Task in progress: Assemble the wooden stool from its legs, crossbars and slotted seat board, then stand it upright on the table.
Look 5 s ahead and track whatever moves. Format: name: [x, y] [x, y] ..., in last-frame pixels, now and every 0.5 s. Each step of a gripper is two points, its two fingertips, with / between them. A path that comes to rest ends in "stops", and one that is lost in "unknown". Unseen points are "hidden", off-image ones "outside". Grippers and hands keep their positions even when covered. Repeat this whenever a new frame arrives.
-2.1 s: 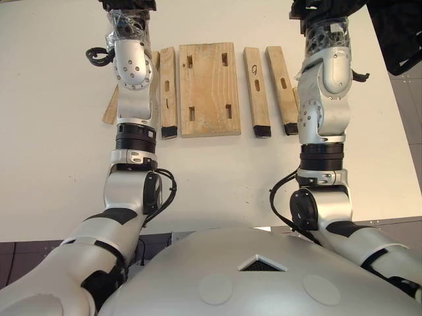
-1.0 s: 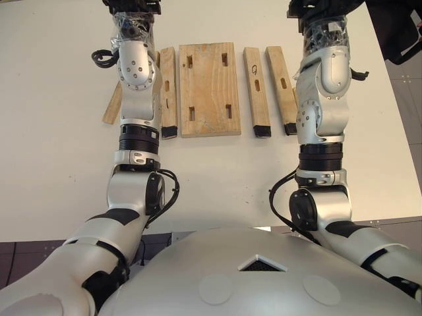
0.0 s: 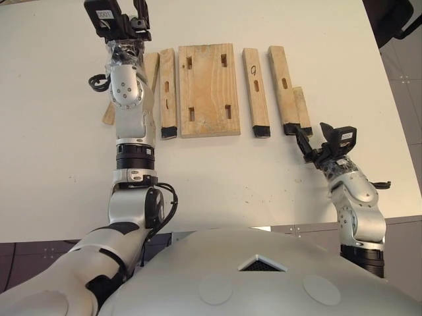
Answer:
short crossbar with black tape: [303, 111] [304, 111] [305, 111] [305, 111] [320, 108] [281, 23] [244, 5] [229, 11] [224, 14] [198, 22] [112, 52]
left gripper: [109, 0]/[138, 0] [109, 3]/[137, 0] [109, 3]/[136, 0] [107, 1]/[134, 0] [110, 0]/[142, 0] [179, 0]/[207, 0] [203, 0]/[227, 0] [206, 0]/[222, 0] [203, 0]/[216, 0] [180, 6]/[191, 5] [100, 34]/[106, 30]
right gripper: [295, 127]/[321, 122] [296, 134]/[319, 127] [298, 137]/[321, 132] [297, 130]/[320, 125] [316, 124]/[329, 123] [278, 42]/[294, 31] [246, 28]/[262, 14] [233, 35]/[249, 22] [234, 42]/[252, 26] [240, 50]/[261, 32] [261, 56]/[285, 41]

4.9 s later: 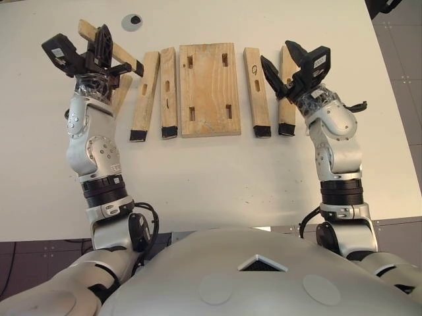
short crossbar with black tape: [111, 48] [115, 69] [116, 70] [121, 70] [126, 72] [129, 73] [131, 74] [133, 75] hidden hidden hidden
plain wooden leg: [144, 96] [144, 96] [144, 96] [143, 96] [144, 97] [145, 97] [145, 97] [146, 77] [149, 27] [194, 11] [218, 19]
left gripper: [100, 29]/[105, 25] [104, 53]/[109, 50] [105, 53]/[111, 50] [111, 53]/[118, 51] [118, 56]/[125, 55] [121, 75]/[142, 73] [122, 100]/[144, 102] [130, 87]/[148, 89] [145, 38]/[158, 38] [189, 16]/[199, 14] [208, 35]/[217, 34]
right gripper: [261, 55]/[286, 41] [258, 59]/[283, 43] [253, 68]/[275, 53] [253, 70]/[274, 54] [253, 69]/[276, 53] [265, 72]/[289, 59] [289, 61]/[316, 51] [290, 61]/[315, 50] [280, 66]/[306, 51] [264, 13]/[282, 10] [231, 0]/[243, 0]

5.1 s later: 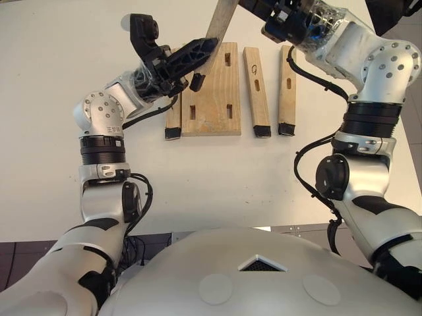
slotted wooden seat board: [210, 90] [210, 90] [210, 90] [210, 90] [208, 84] [207, 79] [205, 81] [201, 86] [209, 99] [215, 107] [213, 108]
short crossbar with black tape: hidden hidden hidden [201, 56] [209, 66] [204, 65] [195, 73] [191, 82] [204, 99] [214, 109] [212, 111]
plain wooden leg: [221, 21] [230, 29] [240, 38] [249, 46] [260, 61] [253, 55] [243, 59] [239, 68] [254, 84] [265, 95] [264, 98]
wooden leg marked 1: [173, 94] [173, 94] [173, 94] [173, 94] [171, 94] [169, 94] [167, 94] stops
wooden leg marked 9: [257, 92] [257, 92] [257, 92] [257, 92] [257, 92] [257, 92] [257, 92] [257, 92] [258, 93] [257, 93] [242, 94]
left gripper: [210, 41]/[219, 39] [188, 40]/[198, 38] [166, 39]/[177, 36] [144, 38]/[156, 34] [106, 12]/[117, 6] [106, 12]/[116, 5] [112, 13]/[122, 7] [118, 16]/[129, 10] [117, 20]/[127, 14] [119, 25]/[130, 19] [120, 32]/[130, 27]
right gripper: [224, 0]/[234, 0] [226, 24]/[235, 16] [228, 48]/[236, 33] [229, 72]/[237, 49] [238, 86]/[242, 63] [235, 83]/[239, 61] [227, 88]/[231, 66] [224, 97]/[228, 75] [237, 113]/[240, 90] [251, 126]/[255, 103] [259, 132]/[263, 107]

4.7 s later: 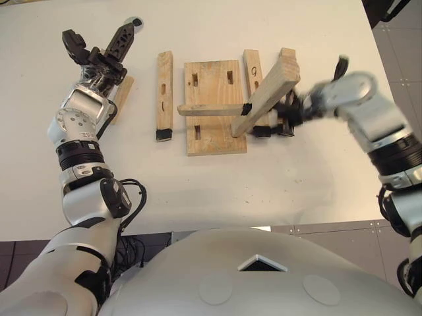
wooden leg marked 9: [256, 93] [233, 95] [228, 95] [229, 94] [230, 90] [234, 74] [245, 41] [256, 7] [258, 1] [258, 1] [210, 0]
left gripper: [123, 28]/[133, 22] [118, 35]/[128, 30] [116, 34]/[126, 28] [120, 35]/[130, 30] [121, 35]/[132, 31] [122, 36]/[133, 31] outside outside outside outside [150, 0]/[162, 0]
right gripper: [254, 130]/[258, 107] [262, 133]/[266, 107] [268, 111]/[272, 88] [265, 109]/[268, 90] [263, 109]/[267, 93] [261, 94]/[264, 80] [255, 58]/[258, 45] [249, 22]/[252, 10] [247, 12]/[250, 2] [247, 13]/[249, 4] [249, 24]/[254, 7]

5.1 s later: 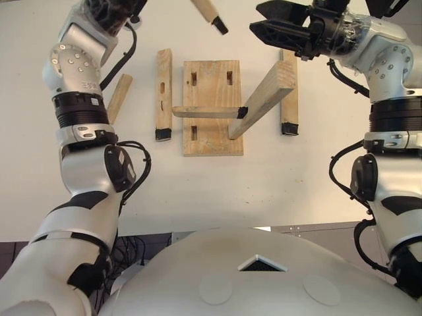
slotted wooden seat board: [212, 108] [212, 108] [212, 108] [213, 108] [214, 108] [215, 109] [216, 108] [217, 108] [216, 103] [214, 97] [213, 95]
short crossbar with black tape: [210, 112] [210, 112] [210, 112] [211, 112] [212, 112] [213, 113] [214, 111] [215, 110] [214, 101] [214, 88] [214, 88]
plain wooden leg: [262, 100] [262, 100] [262, 100] [263, 100] [264, 100] [265, 100] [266, 100] [266, 99] [266, 91] [265, 80] [264, 77]
wooden leg marked 9: [198, 0] [152, 51] [149, 63] [145, 76] [141, 90] [137, 103] [144, 100] [151, 97] [158, 88] [163, 78] [164, 77]
left gripper: [150, 0]/[162, 0] [163, 38]/[168, 46] [169, 62]/[173, 74] [167, 74]/[171, 89] [165, 86]/[169, 104] [163, 98]/[167, 119] [170, 98]/[174, 119] [177, 97]/[180, 119] [181, 89]/[185, 112] [182, 78]/[188, 103] [185, 80]/[190, 102]
right gripper: [249, 26]/[256, 7] [289, 28]/[299, 16] [289, 43]/[299, 32] [290, 48]/[300, 37] [291, 52]/[302, 43] [293, 57]/[303, 49] [295, 62]/[306, 54] [297, 66]/[308, 59] [295, 70]/[306, 63] [272, 66]/[284, 58] [177, 35]/[191, 25]

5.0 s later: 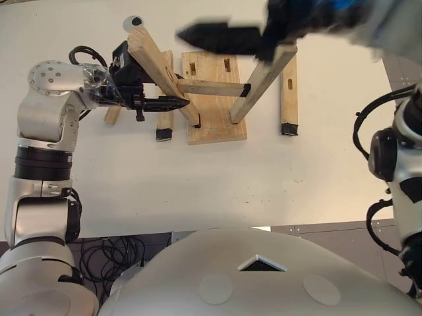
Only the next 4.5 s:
slotted wooden seat board: [213, 95] [216, 93] [214, 94] [219, 91] [229, 81] [227, 82] [226, 88] [226, 116] [220, 112] [213, 101]
short crossbar with black tape: [214, 88] [216, 85] [216, 89] [221, 85] [232, 75] [234, 77] [241, 80] [270, 87] [265, 71] [251, 50]
plain wooden leg: [264, 77] [267, 74] [265, 76] [271, 73] [282, 63] [283, 61] [284, 56] [282, 41] [278, 45] [274, 55]
wooden leg marked 1: [166, 95] [166, 95] [166, 95] [167, 95] [164, 95] [149, 97] [137, 99] stops
wooden leg marked 9: [164, 77] [169, 77] [172, 80] [181, 79] [191, 70] [190, 69] [205, 75] [278, 109] hidden hidden
left gripper: [185, 80]/[190, 102] [189, 78]/[195, 101] [192, 82]/[196, 103] [198, 82]/[203, 103] [202, 71]/[209, 93] [183, 57]/[195, 80] [182, 54]/[196, 78] [252, 96]/[262, 122] [248, 89]/[257, 117] [227, 70]/[236, 100]
right gripper: [177, 35]/[191, 25] [207, 99]/[210, 74] [210, 98]/[210, 76] [211, 98]/[212, 75] [225, 94]/[228, 64] [297, 66]/[304, 44] [340, 48]/[353, 32] [268, 73]/[292, 51] [250, 92]/[274, 69] [246, 110]/[267, 86]

